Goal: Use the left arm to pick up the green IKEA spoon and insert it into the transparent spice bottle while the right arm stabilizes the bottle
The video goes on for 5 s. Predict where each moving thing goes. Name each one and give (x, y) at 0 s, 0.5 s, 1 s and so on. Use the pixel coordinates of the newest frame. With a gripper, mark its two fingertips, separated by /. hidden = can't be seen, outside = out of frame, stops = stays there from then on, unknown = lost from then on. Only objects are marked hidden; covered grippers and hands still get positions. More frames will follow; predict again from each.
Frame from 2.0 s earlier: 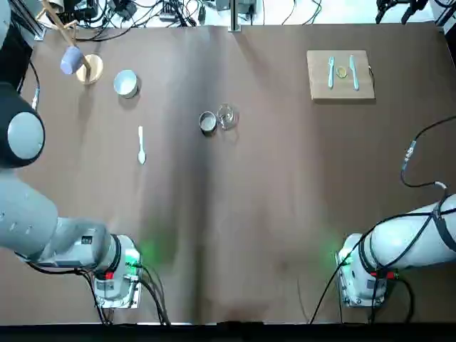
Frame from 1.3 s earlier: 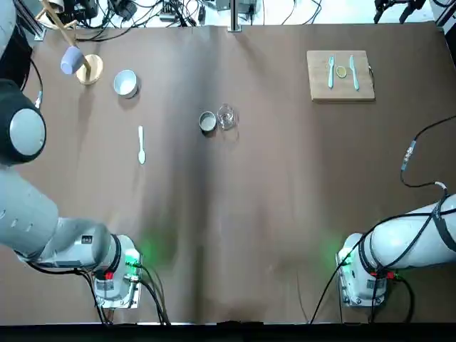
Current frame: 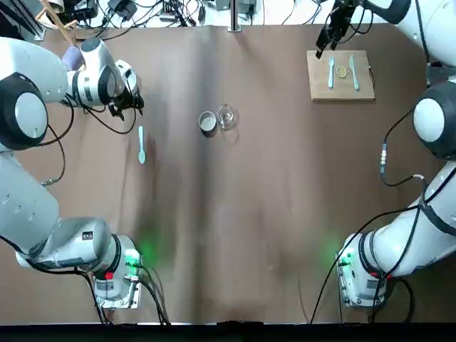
light green plastic spoon: (141, 145) (141, 145) (141, 145) (146, 145) (145, 145) (145, 133) (150, 109) (160, 100) (171, 99) (174, 97) (178, 96)
left gripper: (123, 120)/(142, 114) (129, 124)/(144, 120) (135, 129)/(147, 126) (141, 132)/(146, 130) (142, 132)/(145, 131) (141, 120)/(145, 118) (146, 94)/(150, 93) (157, 85)/(160, 84) (167, 84)/(170, 82) (170, 81)/(173, 80) (176, 79)/(179, 78)
right gripper: (318, 58)/(333, 49) (295, 73)/(308, 74) (273, 89)/(284, 99) (253, 103)/(261, 120) (247, 106)/(252, 125) (243, 105)/(246, 126) (239, 103)/(241, 124) (236, 106)/(237, 127) (234, 109)/(234, 130) (231, 110)/(231, 132) (230, 111)/(229, 132)

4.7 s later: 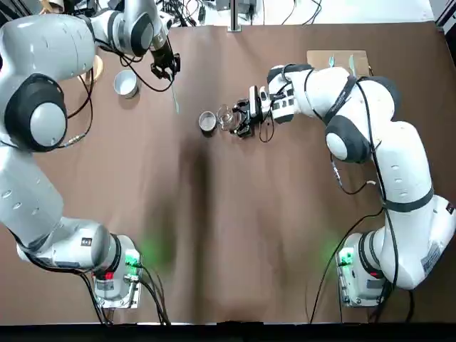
light green plastic spoon: (175, 96) (180, 95) (186, 94) (193, 93) (207, 89) (222, 85) (226, 86) (223, 89) (223, 96) (222, 102) (222, 106)
left gripper: (170, 81)/(174, 79) (178, 78)/(182, 77) (186, 76)/(190, 75) (195, 74)/(198, 72) (209, 70)/(212, 68) (223, 67)/(226, 64) (226, 69)/(230, 66) (223, 74)/(227, 71) (223, 82)/(227, 79) (222, 88)/(227, 86) (222, 93)/(226, 91)

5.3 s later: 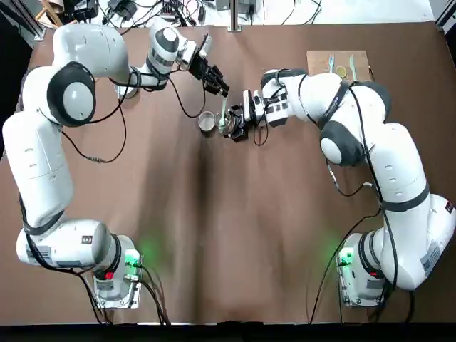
left gripper: (224, 97)/(228, 92) (221, 96)/(226, 83) (207, 73)/(209, 63) (175, 50)/(176, 41) (155, 46)/(153, 36) outside outside outside outside outside outside
right gripper: (227, 114)/(225, 135) (227, 113)/(225, 135) (229, 110)/(229, 133) (240, 109)/(243, 129) (255, 104)/(260, 120) (274, 86)/(278, 95) (293, 68)/(297, 70) (311, 50)/(318, 47) (329, 30)/(343, 30) (347, 18)/(368, 19) (368, 20)/(394, 18)

